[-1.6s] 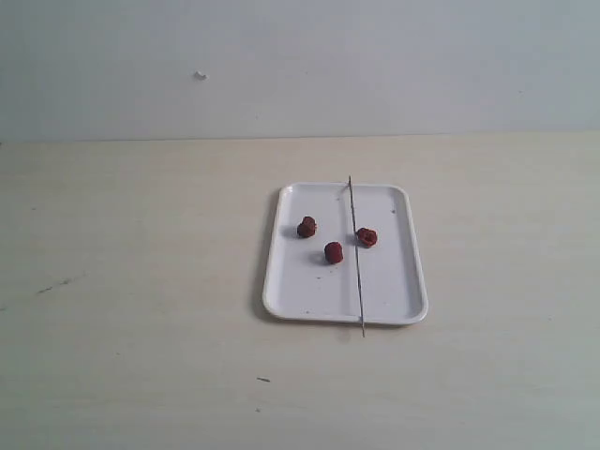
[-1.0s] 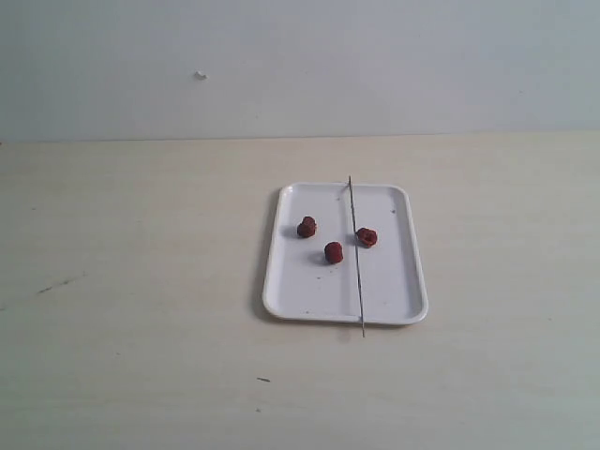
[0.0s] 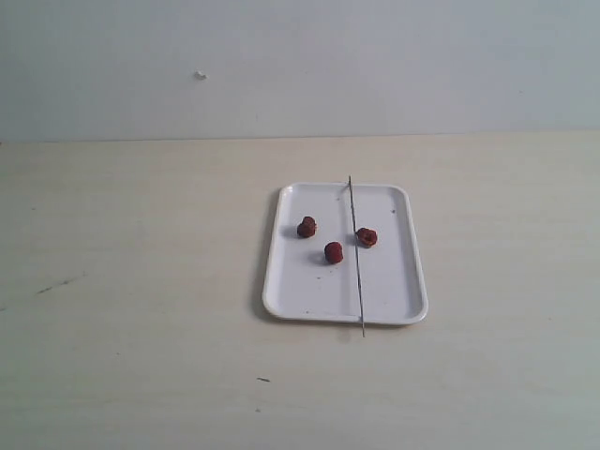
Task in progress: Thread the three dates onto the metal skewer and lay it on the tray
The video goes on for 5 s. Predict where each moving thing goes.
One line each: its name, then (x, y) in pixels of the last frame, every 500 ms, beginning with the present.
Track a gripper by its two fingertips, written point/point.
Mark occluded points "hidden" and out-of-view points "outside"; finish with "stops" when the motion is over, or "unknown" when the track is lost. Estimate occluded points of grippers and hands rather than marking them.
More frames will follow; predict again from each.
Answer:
thin metal skewer: (356, 255) (356, 255) (356, 255) (356, 255) (356, 255) (356, 255) (356, 255) (366, 255) (382, 210) (397, 125) (332, 142)
red date: (367, 237) (367, 237) (367, 237) (367, 237) (367, 237) hidden hidden (402, 245) (400, 245) stops
robot's left gripper: outside outside outside (12, 73)/(13, 73) (332, 276)/(333, 276) (332, 283)/(376, 294) (346, 302)/(390, 308) (358, 309)/(374, 311) (364, 299)/(366, 299) (366, 202)/(368, 202) (255, 209)/(256, 211)

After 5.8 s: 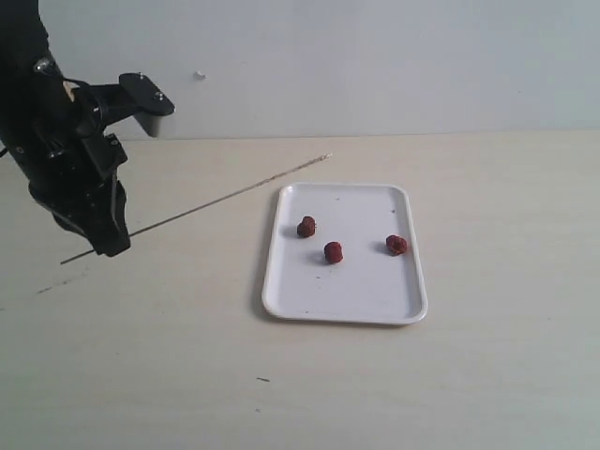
thin metal skewer: (196, 209) (179, 231) (186, 219) (190, 207) (187, 210) (188, 211) (186, 214) (184, 217) (183, 217) stops
robot's left gripper: (123, 251)/(124, 253) (103, 270)/(104, 272) (112, 258)/(113, 260) (117, 246)/(117, 248) (110, 247)/(111, 249) (112, 246)/(113, 248) (113, 246)/(114, 248) (107, 253)/(108, 255) stops
robot's right gripper: outside outside outside (468, 177)/(468, 177) (430, 220)/(431, 220) (410, 214)/(410, 214) (390, 228)/(421, 230) (375, 230)/(406, 235) (377, 244)/(408, 249) (375, 250)/(407, 254) (367, 241)/(406, 234)

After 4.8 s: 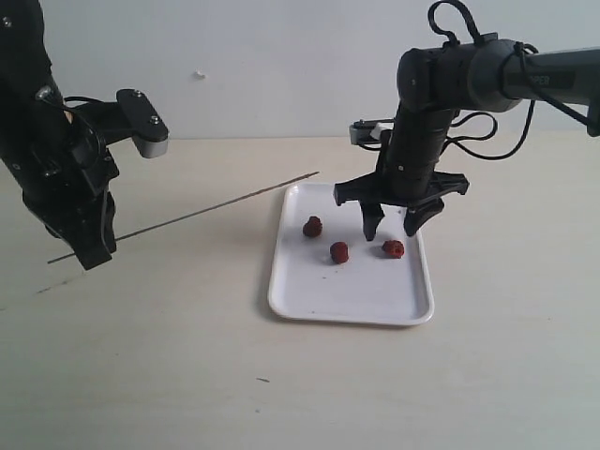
thin metal skewer: (183, 217) (173, 218) (163, 218) (162, 218) (162, 217) (163, 214) (165, 209) (166, 207) stops
red date: (393, 248) (394, 249) (395, 249) (394, 251) (394, 252) (394, 253) (389, 259) (393, 258) (399, 256) (404, 257) (407, 258)
robot's left gripper: (107, 253)/(108, 255) (94, 258)/(95, 260) (90, 257)/(91, 259) (91, 256)/(92, 258) (92, 256)/(93, 257) (94, 254)/(95, 255) (98, 249)/(99, 251) (99, 247)/(100, 249) stops
robot's right gripper: (366, 239)/(407, 235) (370, 248)/(409, 239) (374, 260)/(407, 249) (370, 264)/(399, 256) (374, 272)/(400, 253) (382, 274)/(401, 252) (370, 271)/(386, 256) (370, 276)/(386, 252) (405, 272)/(393, 239) (402, 277)/(400, 242) (379, 262)/(420, 241)

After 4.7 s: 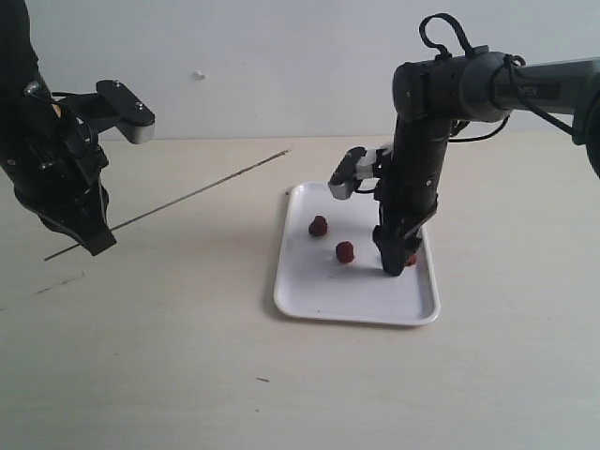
thin metal skewer: (168, 204) (168, 203) (169, 202) (172, 199) (172, 198) (172, 198) (172, 198) (172, 198) (172, 197) (172, 192) (191, 231)
red date: (406, 258) (407, 258) (408, 258) (412, 258) (414, 257) (414, 257) (410, 257) (404, 259) (403, 259) (403, 259) (372, 195)
robot's left gripper: (101, 245)/(102, 247) (102, 244)/(103, 246) (103, 243)/(104, 244) (104, 240)/(106, 242) (105, 239)/(106, 241) (105, 239)/(107, 241) (105, 239)/(107, 241) (105, 239)/(107, 241) (106, 238)/(107, 240) (107, 236)/(109, 237) (137, 275)/(138, 276)
robot's right gripper: (392, 275)/(407, 241) (379, 260)/(429, 248) (359, 263)/(409, 262) (373, 261)/(423, 255) (379, 259)/(429, 252) (376, 260)/(426, 255) (380, 267)/(423, 262) (389, 268)/(415, 263) (390, 268)/(414, 263) (391, 268)/(414, 263) (357, 194)/(377, 199)

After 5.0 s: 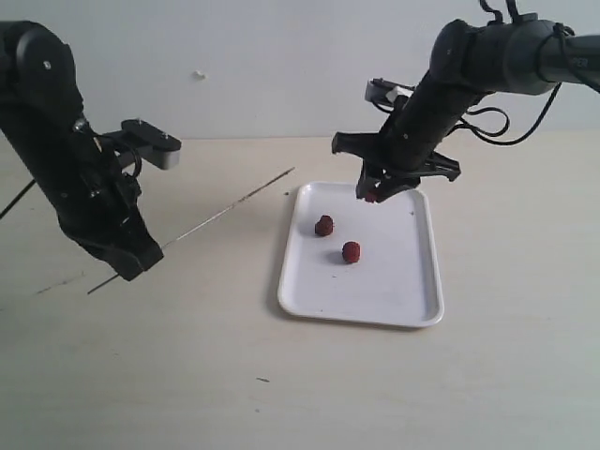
thin metal skewer: (191, 231) (233, 204) (244, 203) (255, 202) (265, 201) (265, 205) (266, 199) (280, 185) (278, 172) (276, 160) (274, 148)
red date: (372, 195) (339, 128) (340, 124) (341, 120) (342, 115) (341, 116) (338, 119) (335, 120) (318, 123) (302, 127) (286, 130)
robot's left gripper: (137, 275)/(138, 276) (193, 258)/(194, 259) (205, 262)/(206, 262) (226, 264)/(228, 264) (227, 259)/(229, 260) (227, 264)/(229, 265) (228, 257)/(230, 258) (244, 243)/(246, 244) (263, 229)/(265, 229) (265, 206)/(267, 206) (247, 209)/(249, 209)
robot's right gripper: (357, 194)/(377, 199) (324, 120)/(338, 134) (330, 108)/(344, 122) (330, 107)/(344, 121) (330, 108)/(343, 122) (329, 108)/(343, 122) (326, 110)/(340, 125) (322, 112)/(336, 127) (301, 120)/(315, 134) (286, 126)/(305, 145) (310, 103)/(349, 128)

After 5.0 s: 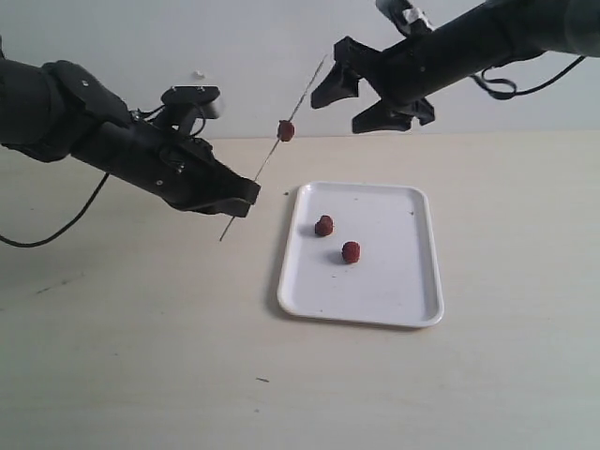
thin metal skewer: (274, 148) (199, 143) (199, 150) (199, 151) (199, 151) (199, 151) (199, 154) stops
red date: (286, 130) (216, 125) (217, 131) (217, 132) (217, 132) (217, 132) (218, 135) stops
robot's left gripper: (247, 209)/(249, 209) (170, 200)/(172, 200) (168, 206)/(169, 206) stops
robot's right gripper: (310, 103)/(349, 128) (349, 202)/(379, 181) (347, 242)/(356, 200) (343, 262)/(352, 221) (349, 273)/(355, 235) (349, 271)/(355, 237) (346, 274)/(352, 240) (355, 277)/(360, 253) (358, 279)/(360, 246) (354, 280)/(352, 248) (346, 276)/(347, 246)

